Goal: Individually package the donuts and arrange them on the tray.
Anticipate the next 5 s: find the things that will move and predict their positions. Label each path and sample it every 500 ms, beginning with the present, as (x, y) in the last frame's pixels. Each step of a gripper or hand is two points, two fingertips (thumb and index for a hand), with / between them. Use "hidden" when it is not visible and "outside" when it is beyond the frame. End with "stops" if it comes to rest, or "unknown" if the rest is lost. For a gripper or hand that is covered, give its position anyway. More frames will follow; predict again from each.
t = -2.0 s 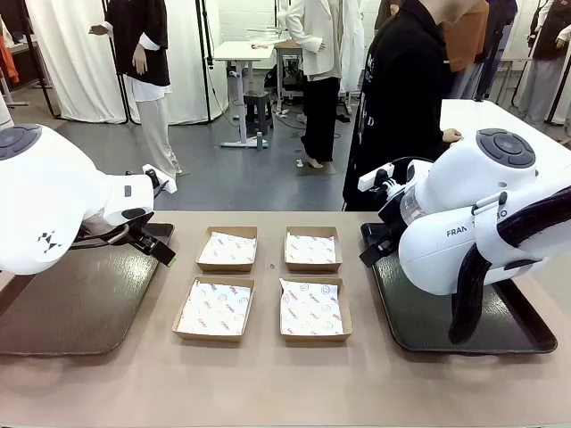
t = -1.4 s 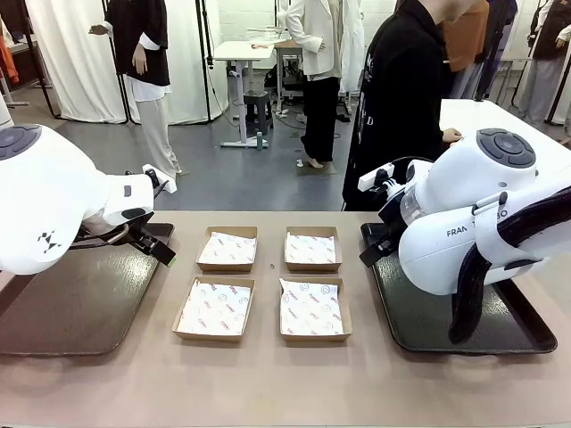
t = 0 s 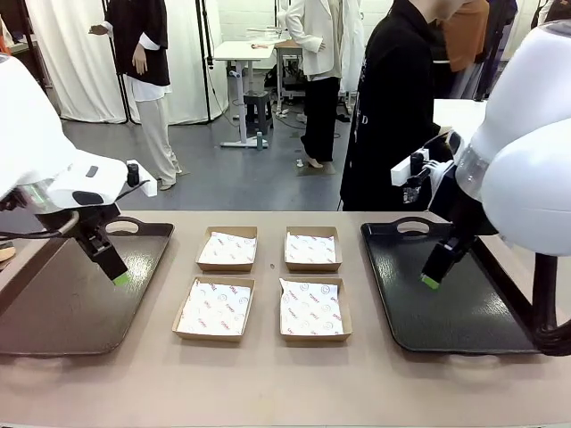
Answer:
small black serving tray: hidden (453, 150) (451, 150) (418, 154) (348, 155) (304, 152) (281, 169) (278, 178) (261, 180) (253, 184) (258, 185)
chocolate sprinkled donut: hidden hidden (428, 144) (390, 145) (325, 142) (286, 137) (270, 150) (266, 160) (246, 160) (236, 164) (239, 164)
yellow frosted donut: hidden (440, 136) (436, 136) (412, 141) (353, 142) (319, 139) (303, 156) (303, 166) (287, 164) (280, 167) (283, 166)
purple donut with white drizzle: hidden hidden (462, 151) (418, 155) (341, 155) (288, 150) (261, 165) (257, 177) (241, 180) (233, 185) (237, 185)
red glazed donut: hidden hidden (467, 141) (438, 150) (371, 154) (322, 152) (297, 172) (297, 184) (286, 184) stops
hand on the left: outside outside (441, 160)/(436, 167) (385, 157)/(379, 162) (305, 151)/(298, 156) (256, 143)/(249, 148) (232, 154)/(224, 158) (223, 163)/(215, 167) (201, 168)/(193, 172) (189, 173)/(181, 177) (194, 175)/(186, 178)
hand on the right: (443, 134)/(450, 132) (437, 129)/(446, 129) (447, 132)/(455, 130) (437, 142)/(444, 142) (382, 149)/(390, 151) (347, 151)/(358, 153) (332, 173)/(343, 177) (336, 184)/(348, 186) (326, 181)/(337, 184) stops
robot's left gripper: (121, 279)/(98, 248) (122, 280)/(99, 250) (107, 230)/(86, 230) (13, 177)/(26, 208) outside/(16, 249) outside/(8, 250) stops
robot's right gripper: (461, 248)/(432, 280) (461, 248)/(432, 279) (471, 244)/(450, 236) (526, 248)/(522, 213) (553, 280)/(552, 242) (559, 286)/(557, 248) stops

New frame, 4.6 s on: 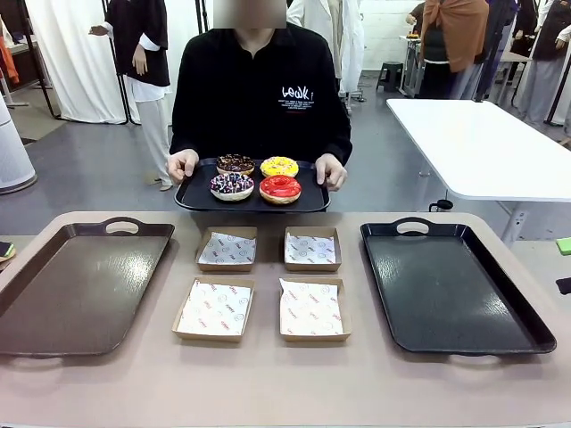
small black serving tray: (252, 185) (260, 185) (273, 179) (281, 175) (283, 172) (285, 170) (285, 168) (286, 167) (288, 166) (290, 166) (292, 166)
chocolate sprinkled donut: (236, 165) (240, 164) (252, 161) (261, 157) (263, 155) (265, 153) (266, 151) (267, 150) (269, 149) stops
yellow frosted donut: (279, 168) (284, 166) (294, 162) (302, 159) (304, 157) (305, 155) (306, 153) (306, 152) (308, 152) stops
purple donut with white drizzle: (232, 186) (238, 185) (251, 179) (261, 174) (262, 171) (265, 170) (266, 168) (267, 166) (268, 165) (270, 165) (273, 165)
red glazed donut: (280, 189) (286, 187) (297, 182) (305, 177) (306, 174) (308, 173) (309, 171) (309, 169) (310, 168) stops
hand on the left: (188, 175)/(180, 177) (195, 175)/(187, 178) (209, 171)/(201, 174) (220, 167)/(212, 170) (223, 166)/(215, 169) (227, 166)/(218, 168) (228, 164)/(220, 166) (230, 161)/(222, 164) (231, 161)/(223, 164) stops
hand on the right: (320, 184)/(331, 185) (324, 181)/(335, 183) (331, 177)/(343, 180) (338, 174)/(349, 177) (340, 171)/(351, 175) (341, 168)/(352, 173) (341, 166)/(353, 171) stops
robot's left gripper: outside/(8, 252) outside/(8, 252) outside/(11, 245) (91, 159)/(72, 185) (166, 190)/(129, 196) (189, 227)/(153, 226) (216, 234)/(181, 231) (219, 235)/(186, 231) (219, 235)/(185, 231) (218, 234)/(182, 234) (219, 248)/(182, 248)

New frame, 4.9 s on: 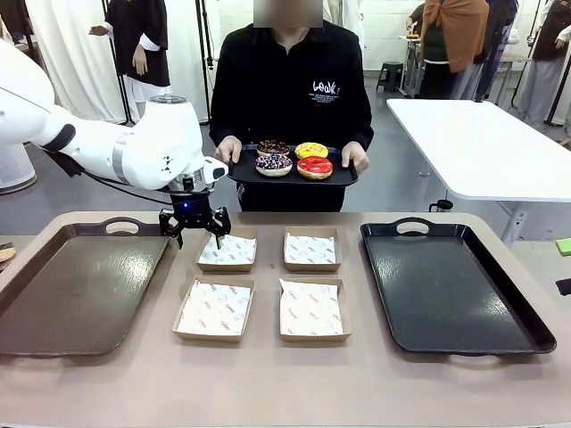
chocolate sprinkled donut: (273, 150) (272, 150) (270, 149) (269, 149) (268, 149) (268, 150) (267, 150) (265, 144) (234, 154) (217, 178) (211, 190)
paper-lined cardboard box: (227, 249) (227, 249) (227, 249) (228, 249) (221, 230) (212, 206) (205, 186) stops
hand on the left: (235, 161)/(226, 163) (234, 161)/(226, 164) (232, 161)/(223, 163) (230, 161)/(222, 163) (243, 151)/(236, 156) (259, 138)/(253, 147) (272, 130)/(269, 140) (272, 141)/(278, 143) (252, 151)/(249, 154) (240, 175)/(228, 183) (233, 182)/(220, 191)
robot's left gripper: (218, 246)/(182, 247) (210, 251)/(197, 251) (207, 251)/(202, 251) (205, 249)/(204, 249) (199, 228)/(199, 228) (182, 187)/(182, 187) (175, 181)/(174, 181) stops

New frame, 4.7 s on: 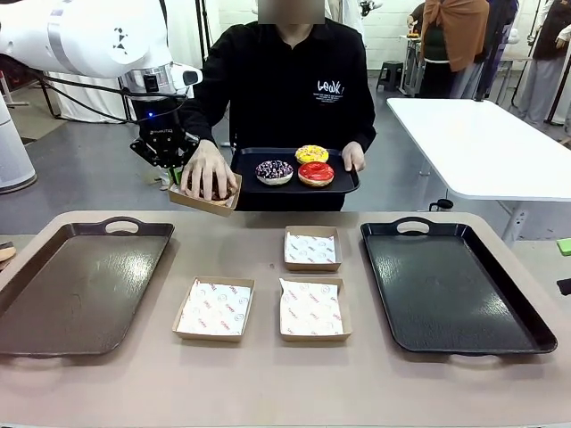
small black serving tray: (294, 172) (290, 178) (286, 184) (285, 188) (286, 184) (289, 178) (291, 174) (289, 170) (286, 170) stops
chocolate sprinkled donut: (211, 189) (211, 190) (211, 191) (202, 186) (160, 198) (118, 220) (113, 245) (113, 251) (109, 251) (106, 252) (104, 253)
yellow frosted donut: (311, 155) (307, 161) (302, 167) (300, 170) (303, 167) (307, 162) (310, 159) (307, 156) (305, 157) stops
purple donut with white drizzle: (274, 172) (270, 179) (267, 185) (264, 188) (266, 183) (270, 177) (272, 173) (270, 169) (267, 169) (265, 170) (263, 170)
red glazed donut: (316, 174) (312, 180) (309, 185) (306, 188) (309, 184) (312, 178) (313, 174) (310, 171) (308, 172) stops
paper-lined cardboard box: (205, 189) (205, 189) (205, 190) (196, 184) (153, 195) (110, 215) (104, 240) (104, 247) (101, 248) (98, 248) (96, 249)
hand on the left: (236, 186)/(222, 197) (230, 180)/(219, 187) (224, 173)/(216, 177) (223, 172)/(215, 175) (225, 173)/(217, 177) (228, 173)/(221, 178) (232, 167)/(225, 171) (231, 163)/(223, 167) (229, 164)/(221, 168) (227, 165)/(218, 169) (225, 166)/(216, 169)
hand on the right: (348, 170)/(358, 170) (344, 176)/(353, 175) (339, 181)/(349, 180) (337, 184)/(348, 183) (340, 181)/(351, 181) (344, 176)/(354, 177) (345, 172)/(355, 174) (342, 171)/(352, 171) outside outside outside
robot's left gripper: (176, 181)/(175, 181) (176, 181)/(175, 181) (176, 181)/(175, 181) (169, 177)/(169, 177) (112, 180)/(112, 180) (76, 209)/(75, 209) (73, 241)/(72, 241) (74, 241)/(73, 241) (74, 241)/(73, 241) (67, 237)/(67, 237) (67, 244)/(67, 244)
robot's right gripper: (561, 288)/(559, 250) (561, 288)/(559, 250) (561, 288)/(559, 250) (555, 269)/(548, 231) (506, 175)/(479, 135) (421, 186)/(386, 161) (393, 197)/(356, 177) (393, 198)/(356, 177) (394, 198)/(356, 179) (377, 204)/(337, 194) (347, 218)/(309, 212)

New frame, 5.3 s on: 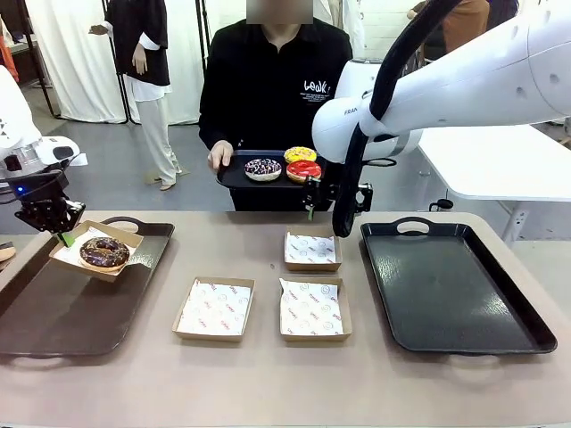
robot's left gripper: (68, 245)/(68, 245) (68, 245)/(68, 245) (69, 245)/(68, 245) (68, 237)/(68, 237) (64, 242)/(64, 242) (65, 245)/(65, 245) (67, 246)/(67, 246) (84, 243)/(54, 245) (86, 240)/(50, 242) stops
robot's right gripper: (349, 224)/(312, 218) (352, 231)/(315, 227) (352, 230)/(315, 226) (353, 241)/(317, 237) (350, 245)/(315, 241) (350, 247)/(315, 243) (351, 248)/(316, 244) (337, 253)/(328, 252) (333, 252)/(332, 252) stops

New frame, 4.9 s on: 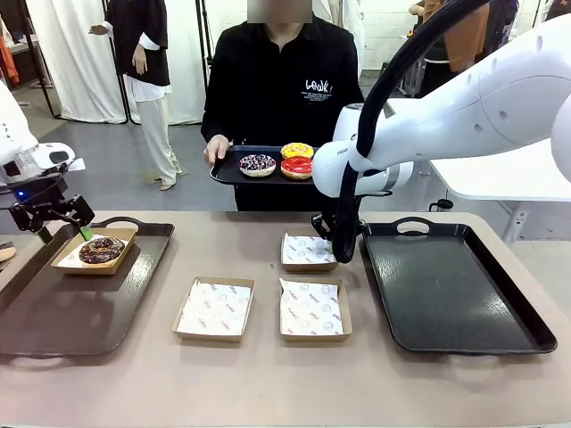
small black serving tray: (276, 166) (276, 167) (276, 167) (276, 168) (276, 170) (276, 170) (276, 173) (275, 176) (271, 177) (263, 179) (260, 180)
yellow frosted donut: (296, 152) (296, 152) (296, 152) (295, 152) (294, 143) (292, 138) (304, 167) (313, 188) stops
purple donut with white drizzle: (257, 165) (257, 166) (257, 166) (257, 167) (257, 169) (258, 170) (257, 173) (256, 175) (252, 177) (244, 178) (240, 179)
red glazed donut: (298, 168) (298, 168) (297, 168) (297, 169) (297, 170) (298, 171) (298, 174) (297, 176) (294, 177) (286, 178) (283, 178)
paper-lined cardboard box: (310, 250) (313, 224) (317, 198) (319, 185) (320, 188) stops
hand on the left: (220, 158)/(211, 162) (245, 143)/(238, 149) (269, 128)/(264, 136) (294, 150)/(309, 147) (290, 149)/(308, 141) (281, 149)/(304, 137) (309, 164)/(315, 164) (286, 165)/(274, 176) (215, 161)/(202, 169) (210, 174)/(198, 178) (207, 176)/(194, 180)
robot's left gripper: (86, 240)/(50, 243) (57, 209)/(32, 232) outside outside outside stops
robot's right gripper: (332, 251)/(332, 251) (335, 226)/(334, 226) (345, 191)/(345, 191) (346, 182)/(346, 182) stops

